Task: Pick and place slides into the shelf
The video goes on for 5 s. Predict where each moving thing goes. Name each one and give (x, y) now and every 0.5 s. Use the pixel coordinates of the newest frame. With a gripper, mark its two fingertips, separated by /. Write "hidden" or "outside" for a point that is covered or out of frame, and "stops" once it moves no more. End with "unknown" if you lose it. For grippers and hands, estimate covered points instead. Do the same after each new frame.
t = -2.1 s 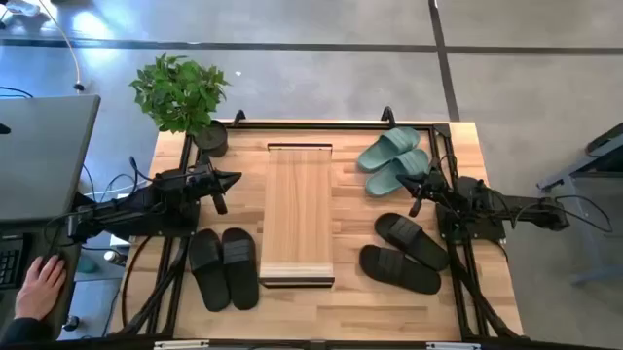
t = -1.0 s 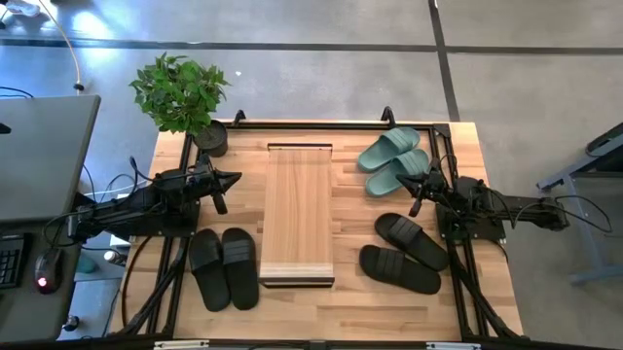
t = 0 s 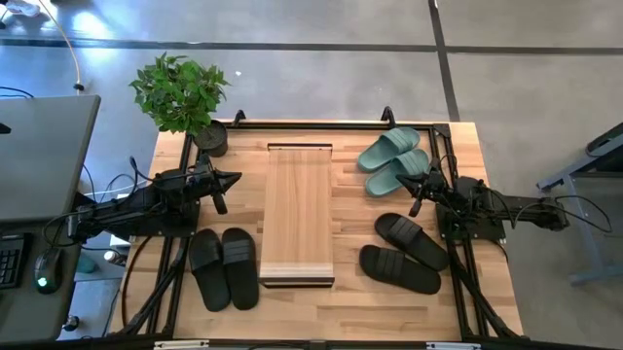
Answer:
robot's left gripper: (242, 175)/(242, 175) (242, 175)/(242, 175) (242, 175)/(242, 175) (242, 175)/(242, 175) (211, 173)/(211, 173) (203, 174)/(202, 174) (203, 174)/(202, 174) (209, 174)/(209, 174) (212, 175)/(212, 175) (216, 181)/(216, 181) (217, 181)/(216, 181)
robot's right gripper: (396, 176)/(396, 176) (396, 176)/(396, 176) (396, 176)/(396, 176) (396, 176)/(396, 176) (396, 176)/(396, 176) (439, 162)/(439, 162) (433, 151)/(434, 147) (417, 154)/(423, 149) (399, 165)/(404, 159) (403, 173)/(408, 168) (404, 174)/(409, 170)

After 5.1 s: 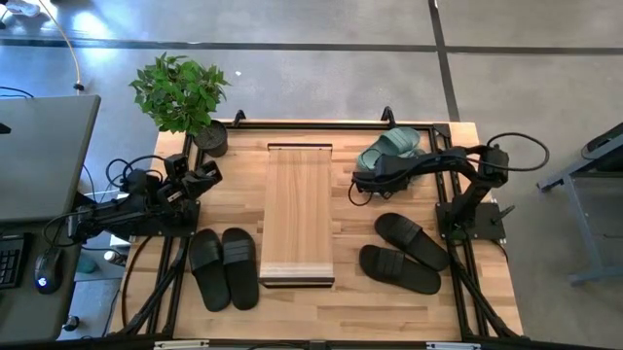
teal slide sandal: (397, 173) (398, 173) (398, 174) (405, 172) (403, 164) (370, 168) (327, 186) (308, 186) (294, 186) (302, 189) (303, 193)
robot's right gripper: (404, 173)/(409, 168) (407, 167)/(412, 163) (408, 163)/(409, 162) (413, 165)/(413, 165) (406, 141)/(406, 141) (375, 133)/(375, 133) (304, 171)/(304, 171) (285, 179)/(285, 179) (280, 181)/(280, 181) (287, 185)/(287, 185) (294, 190)/(290, 186)

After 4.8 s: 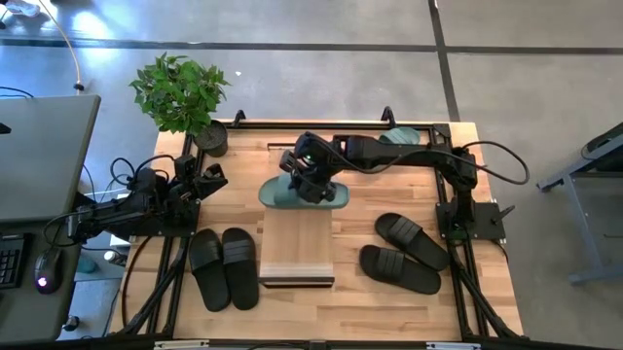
robot's right gripper: (292, 188)/(291, 187) (296, 189)/(289, 182) (304, 188)/(297, 181) (313, 174)/(308, 165) (353, 124)/(359, 115) (384, 124)/(392, 119) (385, 128)/(391, 121) (397, 145)/(403, 140) (393, 144)/(400, 140) (394, 143)/(401, 139) (404, 151)/(410, 146)

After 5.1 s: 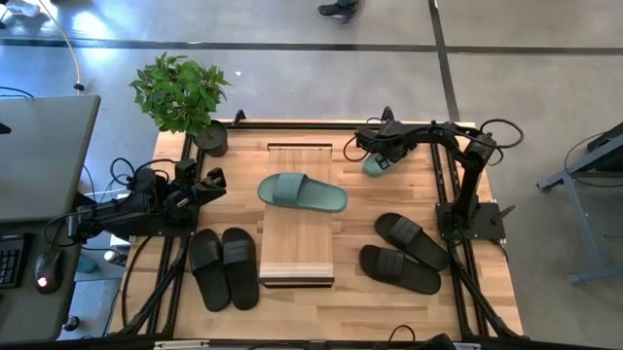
teal slide sandal: (390, 152) (390, 150) (400, 142) (417, 130) (434, 117) (369, 147) (314, 211) (298, 229) (295, 228) stops
robot's right gripper: (403, 150)/(410, 146) (402, 149)/(407, 145) (404, 146)/(405, 146) (418, 127)/(418, 127) (425, 87)/(425, 87) (358, 127)/(358, 127) (298, 193)/(298, 193) (282, 214)/(282, 214) (279, 208)/(279, 208) (281, 213)/(281, 213) (285, 207)/(284, 205)

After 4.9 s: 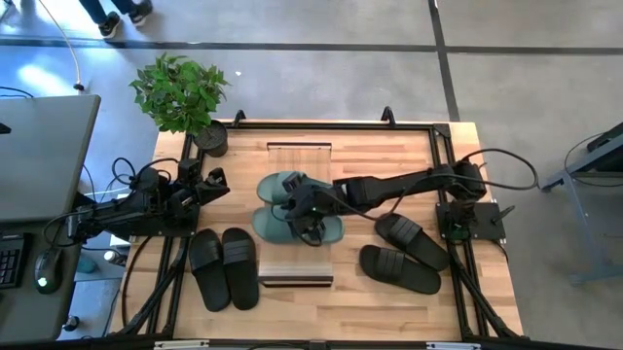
robot's left gripper: (229, 191)/(229, 191) (229, 191)/(229, 191) (229, 191)/(229, 191) (229, 191)/(229, 191) (229, 191)/(229, 191) (236, 191)/(236, 191) (245, 188)/(245, 188) (249, 183)/(249, 183) (256, 184)/(256, 184) (257, 186)/(257, 187) (257, 192)/(257, 192)
robot's right gripper: (284, 208)/(284, 206) (286, 208)/(284, 203) (290, 210)/(287, 204) (300, 211)/(296, 205) (316, 199)/(314, 192) (357, 193)/(357, 192) (362, 196)/(362, 195) (353, 201)/(353, 201) (350, 199)/(350, 199) (345, 198)/(345, 198) (345, 190)/(345, 190)

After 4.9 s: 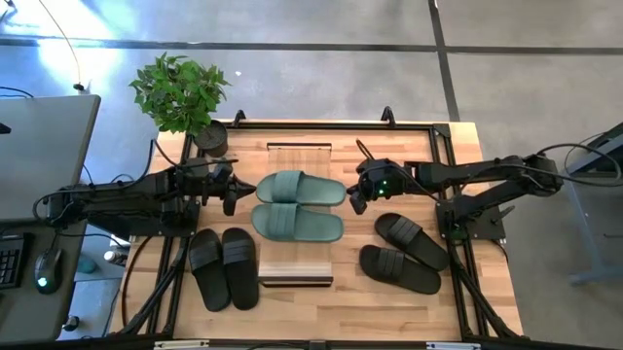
robot's left gripper: (257, 191)/(257, 191) (255, 195)/(255, 195) (251, 187)/(251, 187) (237, 199)/(237, 199) (236, 214)/(236, 214) (239, 217)/(239, 217) (247, 219)/(247, 219) stops
robot's right gripper: (345, 191)/(345, 191) (344, 189)/(344, 189) (344, 182)/(344, 182) (362, 190)/(362, 190) (348, 228)/(348, 228) (342, 232)/(342, 232) (342, 227)/(342, 227) (341, 221)/(341, 221) (341, 216)/(341, 216) (346, 212)/(346, 212) (360, 205)/(360, 205)

